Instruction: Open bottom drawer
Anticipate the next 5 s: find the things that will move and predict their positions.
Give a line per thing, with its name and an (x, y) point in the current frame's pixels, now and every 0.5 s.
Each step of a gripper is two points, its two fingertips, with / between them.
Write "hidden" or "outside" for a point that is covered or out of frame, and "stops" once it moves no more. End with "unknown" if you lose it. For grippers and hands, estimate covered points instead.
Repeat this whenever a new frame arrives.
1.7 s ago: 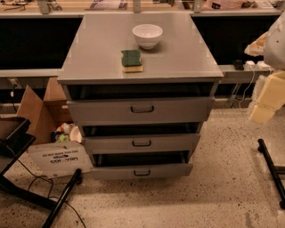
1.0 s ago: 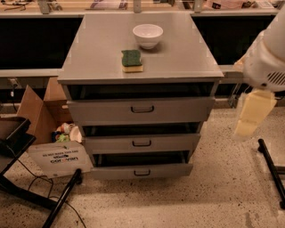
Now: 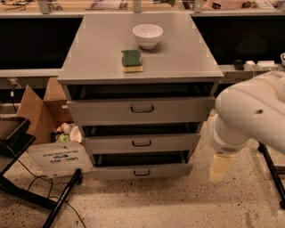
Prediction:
robot gripper with yellow fingers: (215, 181)/(209, 121) (212, 177)/(207, 117) (201, 181)/(198, 126) (188, 185)/(186, 136) (179, 180)/(178, 138) (178, 183)/(177, 141) (177, 186)/(176, 144) (166, 198)/(167, 157) (162, 197)/(162, 158) (157, 193)/(158, 156) (157, 190)/(157, 156)

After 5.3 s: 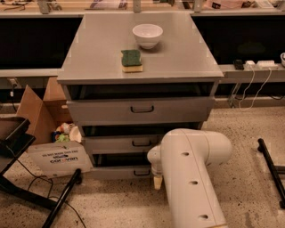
grey drawer with black handle: (142, 165) (142, 169) (141, 176) (142, 178) (142, 178) (142, 181) (142, 183) (142, 183) (142, 183) (141, 186) (142, 188)
robot gripper with yellow fingers: (157, 189)/(158, 156) (164, 189)/(163, 173) (167, 192)/(167, 185) (169, 205)/(168, 175) (178, 211)/(175, 180) (181, 208)/(179, 194) (182, 208)/(180, 199) (179, 219)/(178, 191) (180, 216)/(178, 195) (180, 219)/(178, 207) (180, 220)/(179, 212)

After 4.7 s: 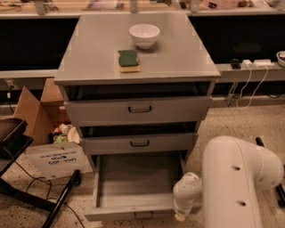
grey drawer with black handle: (141, 187) (142, 189) (142, 191) (142, 192) (143, 194) (143, 196) (143, 198) stops
robot gripper with yellow fingers: (179, 220)/(179, 211) (181, 220)/(180, 213) (182, 221)/(181, 215) (183, 223)/(182, 216) (183, 226)/(183, 219) (185, 226)/(184, 223) (186, 226)/(185, 226) (187, 226)/(186, 226) (187, 226)/(186, 226) (202, 226)/(199, 225) (216, 226)/(212, 222)

